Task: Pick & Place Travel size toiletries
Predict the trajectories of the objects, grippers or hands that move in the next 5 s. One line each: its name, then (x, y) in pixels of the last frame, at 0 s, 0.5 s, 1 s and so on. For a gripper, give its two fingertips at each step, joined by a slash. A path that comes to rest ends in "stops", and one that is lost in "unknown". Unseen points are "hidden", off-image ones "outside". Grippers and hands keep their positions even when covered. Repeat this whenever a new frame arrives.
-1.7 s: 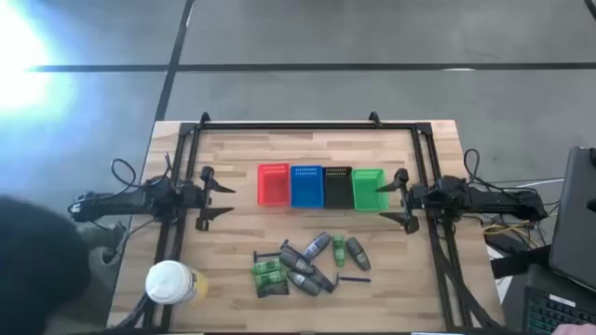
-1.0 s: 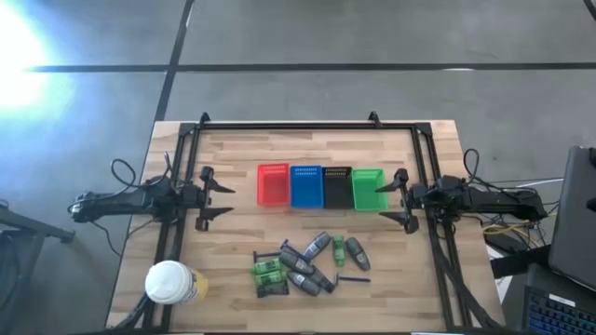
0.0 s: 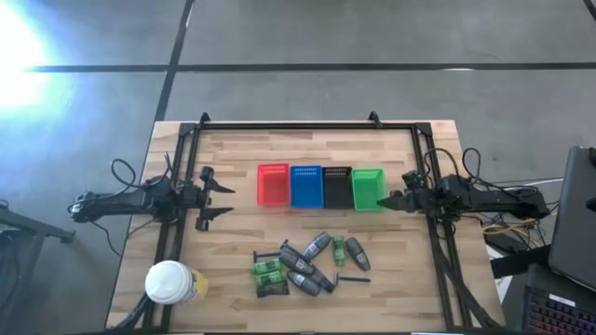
dark blue razor: (352, 279) (352, 279) (352, 279) hidden hidden hidden hidden hidden (370, 194) stops
robot's right gripper: (384, 204)/(376, 204) (376, 259)/(380, 252) (365, 284)/(366, 267) (353, 288)/(352, 269) (351, 284)/(352, 277) (355, 281)/(356, 280) (370, 201)/(372, 201) (367, 192)/(370, 192) (352, 202)/(363, 197) (349, 257)/(362, 244) (352, 257)/(366, 246)

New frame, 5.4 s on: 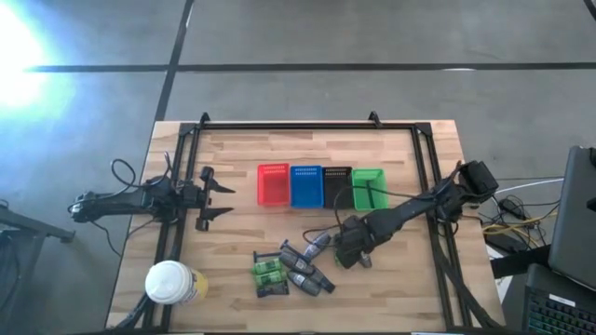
grey roll-on deodorant: (359, 251) (360, 248) (359, 250) (358, 252) (357, 253) hidden hidden hidden (318, 223) stops
robot's left gripper: (236, 194)/(234, 209) (236, 194)/(234, 209) (236, 194)/(234, 209) (236, 193)/(234, 209) (236, 193)/(234, 209) (236, 193)/(234, 209) (230, 176)/(226, 183) (239, 192)/(236, 193) (263, 202)/(260, 214) (297, 205)/(290, 220) (314, 213)/(306, 227)
robot's right gripper: (352, 255)/(362, 248) (354, 251)/(363, 245) (352, 252)/(361, 245) (347, 257)/(361, 246) (347, 261)/(366, 249) (352, 261)/(363, 251) (346, 256)/(353, 248) (336, 236)/(342, 227) (322, 237)/(325, 227) stops

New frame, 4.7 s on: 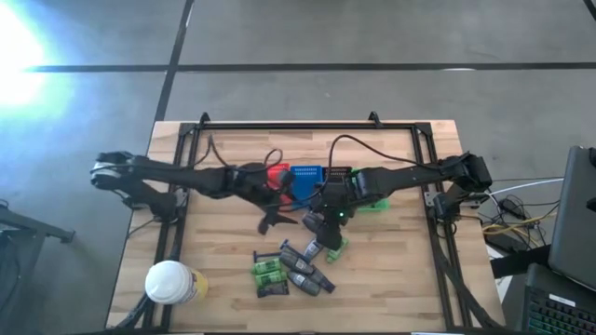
grey roll-on deodorant: (318, 225) (318, 226) (317, 224) (315, 222) (304, 217) (285, 185) hidden hidden (270, 187) stops
blue plastic basket: (306, 186) (306, 186) (306, 186) (306, 186) (306, 186) (303, 173) (303, 170) (303, 170) (303, 170) (303, 170) (304, 175)
robot's left gripper: (306, 207)/(299, 221) (317, 215)/(308, 228) (318, 217)/(310, 230) (317, 218)/(309, 229) (307, 208)/(301, 219) (282, 174)/(283, 186) (259, 169)/(267, 177) (271, 180)/(280, 193) (288, 149)/(294, 165) (296, 144)/(297, 155) (301, 149)/(301, 157)
robot's right gripper: (320, 238)/(323, 228) (321, 237)/(324, 226) (319, 232)/(322, 222) (316, 229)/(319, 217) (321, 219)/(327, 200) (353, 179)/(372, 165) (355, 182)/(375, 172) (356, 184)/(376, 175) stops

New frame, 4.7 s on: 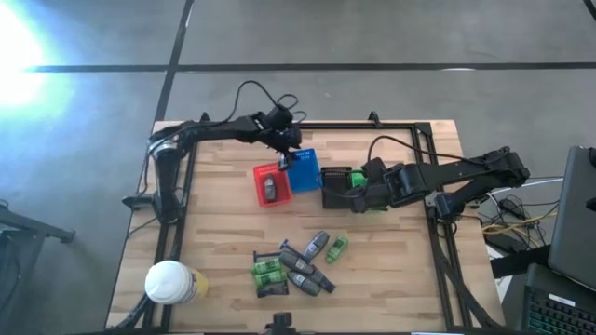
blue plastic basket: (303, 170) (304, 179) (306, 188) (307, 195) stops
robot's left gripper: (299, 149)/(299, 159) (302, 150)/(302, 157) (300, 167)/(300, 175) (305, 167)/(304, 175) (291, 167)/(289, 176) (267, 188)/(264, 196) (253, 233)/(249, 242) (277, 236)/(276, 246) (279, 257)/(279, 265) (271, 274)/(269, 283) (283, 259)/(279, 268)
robot's right gripper: (356, 189)/(374, 179) (356, 189)/(375, 179) (357, 188)/(374, 179) (356, 191)/(376, 180) (345, 206)/(363, 192) (325, 228)/(339, 217) (331, 237)/(344, 226) (335, 245)/(344, 228) (336, 246)/(341, 225) stops

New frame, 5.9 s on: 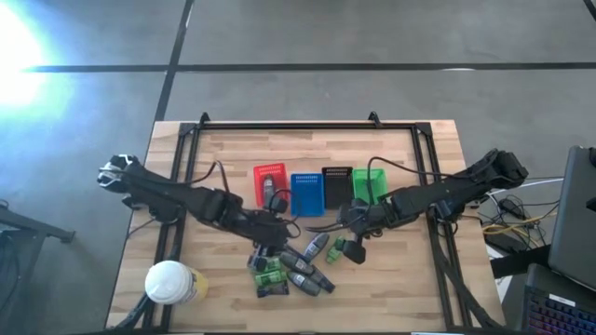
grey roll-on deodorant: (297, 263) (298, 264) (300, 265) (301, 265) (300, 265) (298, 262) (290, 250) (280, 223) (273, 193) (273, 180) (275, 180)
robot's left gripper: (293, 236)/(289, 247) (290, 245)/(283, 259) (291, 255)/(284, 269) (296, 258)/(289, 272) (296, 259)/(291, 270) (291, 255)/(285, 266) (288, 246)/(282, 258) (279, 225)/(278, 238) (262, 190)/(271, 198) (268, 182)/(276, 189) (256, 175)/(261, 185)

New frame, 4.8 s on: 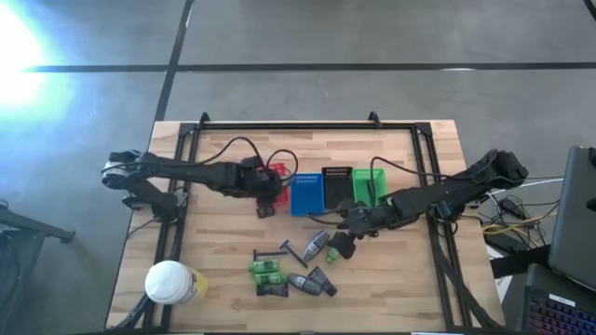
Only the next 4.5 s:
robot's left gripper: (269, 180)/(272, 191) (266, 182)/(274, 189) (266, 191)/(276, 193) (271, 187)/(281, 188) (280, 219)/(284, 230) (270, 244)/(272, 257) (259, 238)/(263, 251) (250, 227)/(254, 238) (247, 226)/(252, 237) (256, 235)/(257, 249)
robot's right gripper: (327, 245)/(337, 229) (327, 244)/(337, 229) (328, 245)/(337, 228) (328, 243)/(336, 226) (333, 253)/(337, 232) (327, 255)/(316, 234) stops

